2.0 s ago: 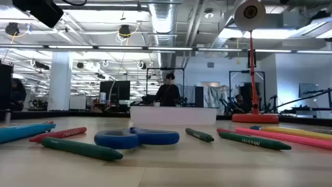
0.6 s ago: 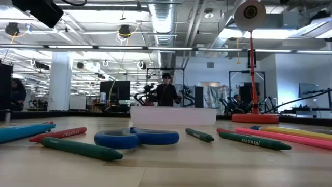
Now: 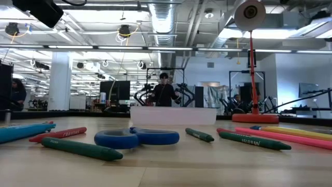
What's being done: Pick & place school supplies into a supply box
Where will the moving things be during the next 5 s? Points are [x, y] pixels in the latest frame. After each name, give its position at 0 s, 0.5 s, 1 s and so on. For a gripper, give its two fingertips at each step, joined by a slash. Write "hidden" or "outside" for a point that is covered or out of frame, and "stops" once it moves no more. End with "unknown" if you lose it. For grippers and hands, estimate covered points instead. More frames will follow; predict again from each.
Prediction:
robot's left gripper: [60, 18]/[60, 18] [60, 18]/[60, 18] [60, 18]/[60, 18] [60, 18]/[60, 18] [60, 18]/[60, 18] [60, 18]/[60, 18] [58, 21]/[58, 21] [83, 21]/[83, 21] outside outside outside

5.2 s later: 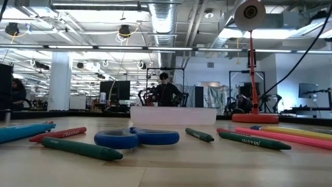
robot's left gripper: outside [10, 34]/outside outside outside outside outside outside outside outside outside outside

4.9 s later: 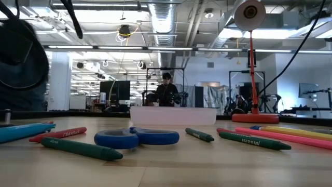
black pen: [2, 126] [16, 122] [45, 111] [107, 88] [159, 87] [166, 98] hidden hidden hidden hidden hidden
robot's left gripper: outside outside [38, 113]/[38, 114] [108, 82]/[108, 83] [166, 88]/[166, 88] [163, 100]/[164, 100] [161, 100]/[162, 102] [151, 56]/[151, 56] [101, 19]/[100, 18] [58, 39]/[55, 38] [53, 34]/[51, 32]
robot's right gripper: outside outside outside outside outside/[238, 4] [257, 13]/[253, 17] [256, 15]/[254, 21] [273, 38]/[271, 43] [314, 76]/[316, 79] outside outside

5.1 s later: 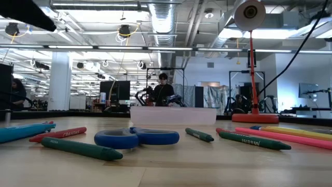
dark pen: hidden hidden hidden hidden hidden hidden hidden [197, 89] [177, 83] [178, 94] [174, 101]
robot's left gripper: [56, 29]/[53, 26] [61, 19]/[58, 15] [59, 21]/[56, 16] [58, 22]/[55, 18] [58, 22]/[55, 18] [59, 22]/[56, 18] [64, 25]/[62, 21] [64, 24]/[62, 22] [59, 62]/[58, 65] [63, 62]/[62, 65] [59, 67]/[58, 69]
robot's right gripper: outside outside outside outside outside outside [243, 93]/[243, 93] [192, 87]/[192, 87] [174, 79]/[174, 79] [177, 98]/[177, 98] [173, 95]/[174, 94]

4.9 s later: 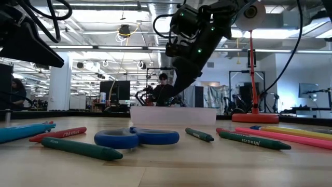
robot's left gripper: [62, 63]/[62, 65] [28, 89]/[26, 92] outside outside outside outside outside outside outside outside outside
robot's right gripper: [173, 95]/[174, 95] [170, 79]/[172, 79] [174, 44]/[175, 45] [191, 34]/[191, 36] [203, 20]/[203, 24] [203, 20]/[202, 24] [204, 22]/[204, 25] [204, 22]/[204, 25] [204, 23]/[204, 27] [206, 28]/[206, 31] [206, 28]/[206, 31]

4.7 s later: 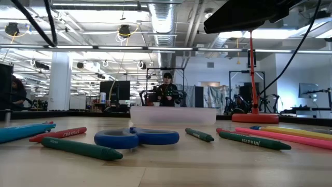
pink marker: hidden [5, 124] [22, 123] [35, 122] [40, 119] [72, 106] [130, 84] [159, 84] [161, 95] hidden hidden
robot's left gripper: outside outside [51, 122]/[51, 124] [55, 125]/[54, 127] [55, 126]/[54, 126] [88, 102]/[88, 103] [158, 69]/[159, 69] [168, 81]/[168, 81] [165, 92]/[166, 93] [164, 84]/[166, 85] [126, 42]/[125, 43]
robot's right gripper: [206, 28]/[206, 31] [206, 28]/[206, 31] [207, 30]/[207, 33] [215, 47]/[214, 48] [216, 47]/[215, 48] [216, 49]/[216, 50] [219, 52]/[218, 53] [227, 61]/[227, 60] [230, 59]/[230, 59] [231, 61]/[231, 62] [271, 84]/[270, 85]

